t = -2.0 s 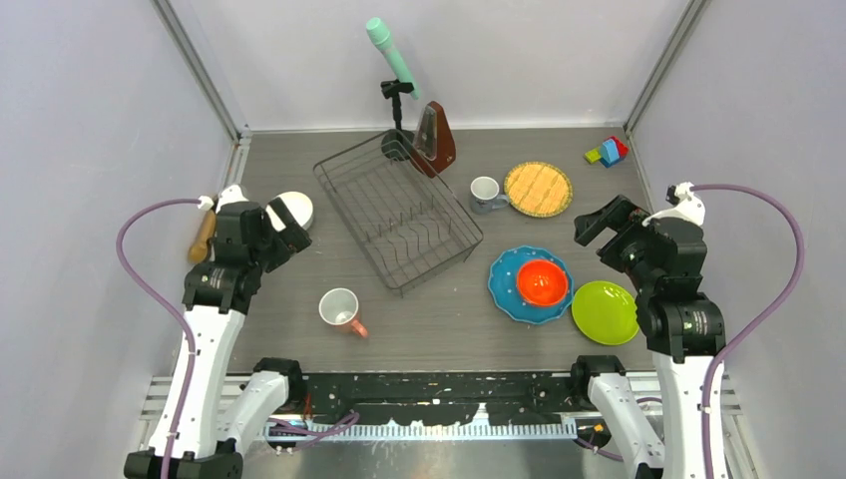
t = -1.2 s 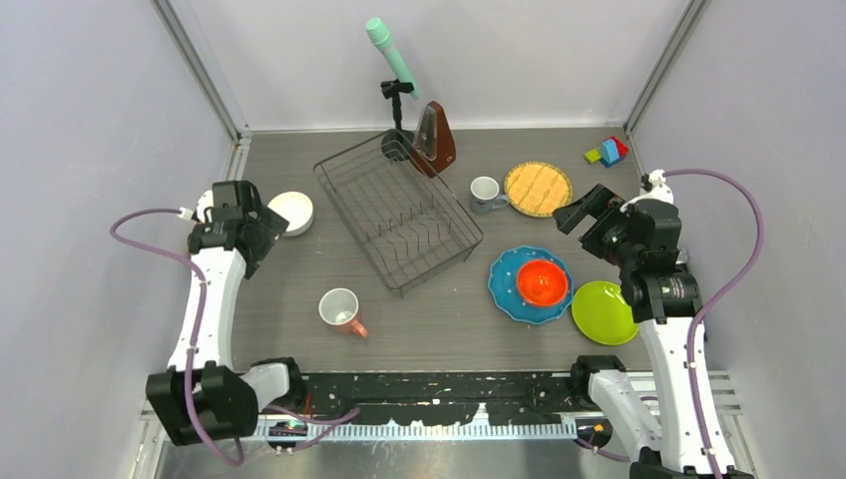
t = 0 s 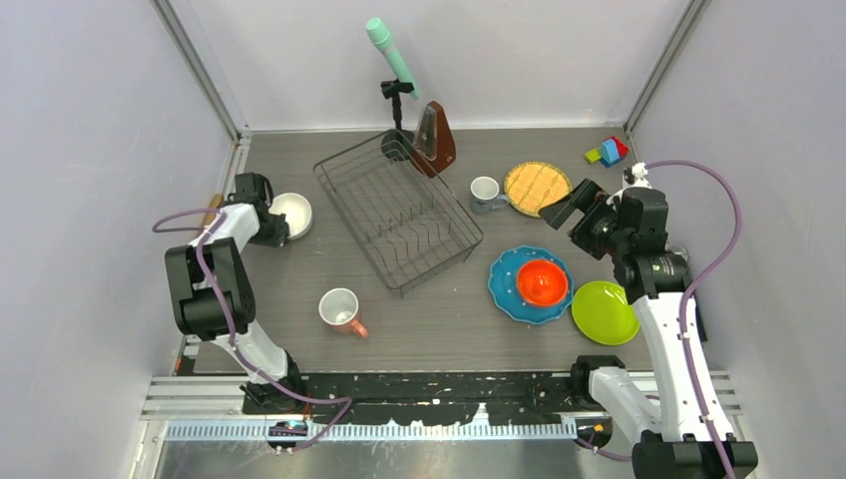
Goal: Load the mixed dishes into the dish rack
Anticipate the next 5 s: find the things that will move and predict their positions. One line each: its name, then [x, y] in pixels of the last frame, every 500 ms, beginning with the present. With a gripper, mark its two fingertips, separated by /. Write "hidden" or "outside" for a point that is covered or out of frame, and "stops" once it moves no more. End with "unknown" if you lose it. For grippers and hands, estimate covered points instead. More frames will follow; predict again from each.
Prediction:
white bowl: [290, 216] [295, 190] [340, 171] [397, 171] [402, 171] [401, 169] [409, 171] [415, 170] hidden hidden hidden
robot's left gripper: [285, 240]/[286, 239] [273, 211]/[273, 210] [355, 196]/[355, 195] [394, 196]/[395, 194] [400, 197]/[400, 196] [399, 195]/[399, 194] [390, 206]/[397, 189] [347, 218]/[363, 195] [318, 233]/[343, 210] [318, 237]/[340, 214] [297, 247]/[318, 222]
robot's right gripper: [542, 211]/[570, 232] [511, 187]/[531, 207] [435, 192]/[456, 191] [413, 180]/[437, 177] [401, 178]/[427, 175] [399, 175]/[421, 173] [401, 178]/[426, 178] [406, 176]/[433, 170] [392, 173]/[417, 157] [378, 182]/[397, 157] [386, 188]/[397, 162]

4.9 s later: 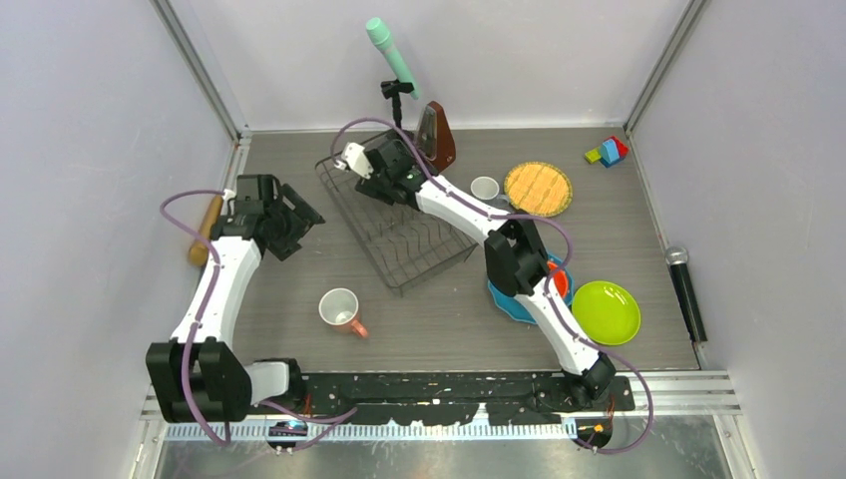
robot's left gripper: [300, 245]/[321, 220] [298, 249]/[320, 225] [297, 251]/[320, 227] [297, 252]/[319, 227] [302, 251]/[325, 227] [308, 250]/[330, 228] [310, 253]/[331, 231] [308, 255]/[331, 233] [302, 265]/[328, 246] [303, 280]/[326, 270] [311, 298]/[335, 290]
robot's right gripper: [386, 188]/[398, 162] [383, 189]/[390, 162] [379, 189]/[384, 163] [371, 200]/[382, 168] [363, 187]/[386, 159] [381, 183]/[389, 180] [390, 186]/[398, 185] [385, 176]/[393, 175] [379, 179]/[401, 174] [392, 163]/[421, 156] [423, 182]/[453, 176]

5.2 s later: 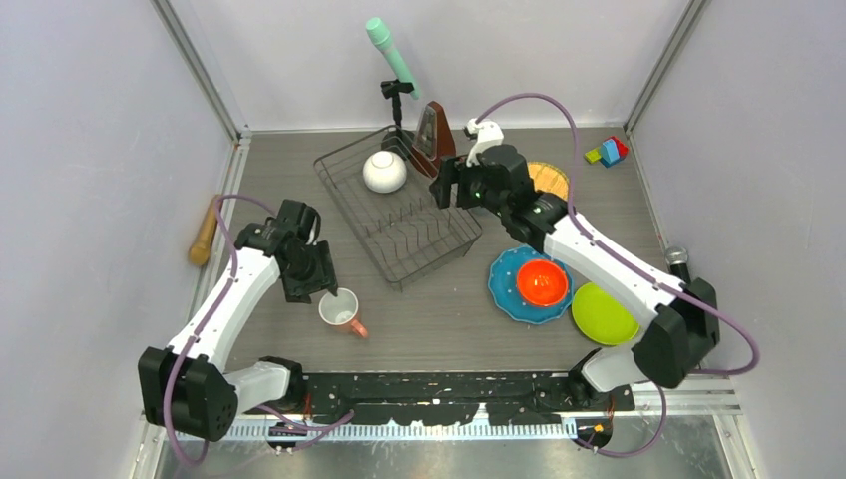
yellow woven-pattern plate: [538, 189] [538, 189] [538, 189] [538, 189] [538, 189] [543, 186] [553, 146] [464, 160] [446, 183] [441, 190] [437, 202]
robot's left gripper: [311, 300]/[335, 293] [314, 299]/[338, 292] [310, 266]/[340, 259] [324, 259]/[353, 254] [327, 255]/[356, 251] [321, 251]/[351, 246] [323, 246]/[352, 240] stops
robot's right gripper: [432, 187]/[461, 181] [480, 197]/[511, 200] [544, 205]/[566, 228] [556, 196]/[563, 221] [554, 193]/[557, 216] [561, 204]/[561, 205] [575, 162]/[576, 163] [490, 154]/[491, 154] [462, 171]/[463, 171] [455, 174]/[456, 174] [433, 194]/[464, 176]

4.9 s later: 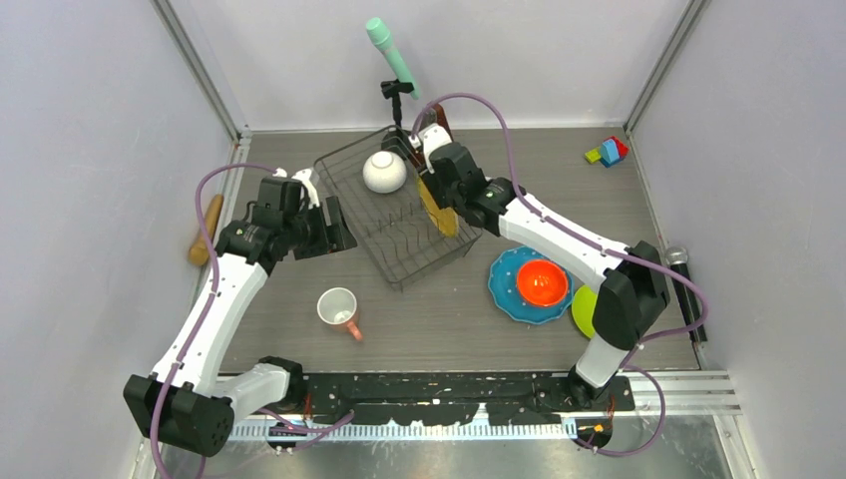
orange bowl: [542, 282] [542, 282] [542, 282] [542, 282] [542, 281] [535, 247] [490, 205] [466, 197] [464, 200] [463, 200] [445, 198]
robot's left gripper: [328, 248]/[355, 242] [336, 249]/[362, 243] [363, 245]/[387, 240] [366, 238]/[390, 234] [365, 237]/[390, 233] [367, 237]/[393, 232] [399, 219]/[424, 212] [427, 202]/[449, 200] [435, 204]/[456, 205] [441, 202]/[459, 204] [430, 205]/[450, 208]
robot's right gripper: [440, 188]/[456, 178] [454, 192]/[489, 180] [524, 211]/[553, 218] [547, 273]/[568, 290] [550, 287]/[568, 304] [558, 279]/[558, 279] [506, 207]/[506, 207] [478, 206]/[478, 206] [477, 207]/[477, 207] [476, 208]/[476, 208] [471, 201]/[481, 210]

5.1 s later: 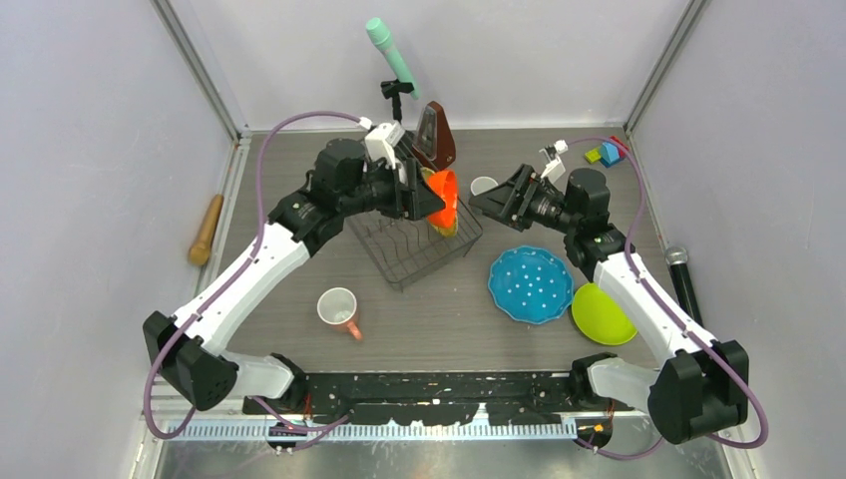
white bowl: [383, 175] [383, 175] hidden [385, 176] [385, 178] [407, 201] stops
orange bowl: [442, 197] [391, 156] [357, 163] [341, 162] [367, 172] [390, 191] hidden [354, 165] [356, 176] [362, 188] [364, 190]
robot's left gripper: [421, 198]/[444, 203] [366, 163]/[394, 177] [359, 163]/[379, 182] [343, 156]/[364, 173] [365, 161]/[387, 176] [385, 178]/[405, 195] [353, 157]/[374, 174] [353, 160]/[372, 177] [353, 174]/[371, 191] [350, 172]/[377, 194] [356, 170]/[388, 188]
robot's right gripper: [471, 201]/[483, 210] [483, 202]/[500, 211] [488, 205]/[506, 211] [489, 206]/[507, 213] [489, 207]/[507, 213] [488, 207]/[506, 214] [488, 206]/[505, 214] [488, 206]/[505, 214] [487, 207]/[504, 214] [487, 207]/[504, 215] [479, 207]/[499, 216]

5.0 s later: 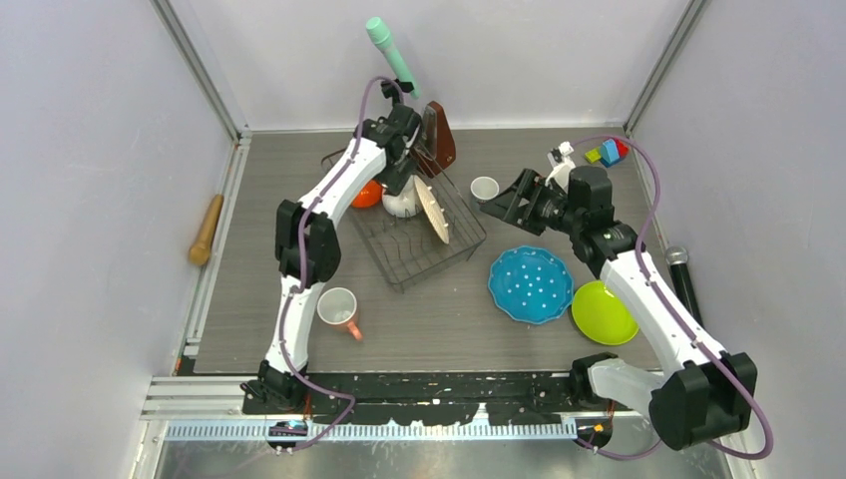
white bowl: [402, 197] [402, 197] [402, 197] [403, 196] [400, 196] [400, 196] [400, 196] [396, 201] [388, 202] [383, 197] [382, 196]
orange bowl: [364, 191] [363, 189] [363, 189] [363, 188] [361, 188] [361, 187] [361, 187] [356, 189] [349, 192] [342, 188] [341, 188]
robot's left gripper: [355, 171]/[386, 191] [376, 171]/[412, 182] [335, 178]/[374, 176] [329, 205]/[366, 199] [335, 206]/[369, 197] [347, 214]/[368, 206] [354, 222]/[359, 220] [345, 224]/[346, 224] [338, 226]/[339, 226] [335, 224]/[340, 218] [322, 220]/[347, 202]
robot's right gripper: [481, 208]/[501, 216] [437, 218]/[465, 213] [426, 219]/[453, 209] [448, 203]/[463, 198] [446, 202]/[476, 194] [449, 197]/[482, 190] [518, 225]/[546, 233] [548, 258]/[569, 274] [551, 290]/[571, 309] [549, 304]/[565, 320] [550, 305]/[551, 306]

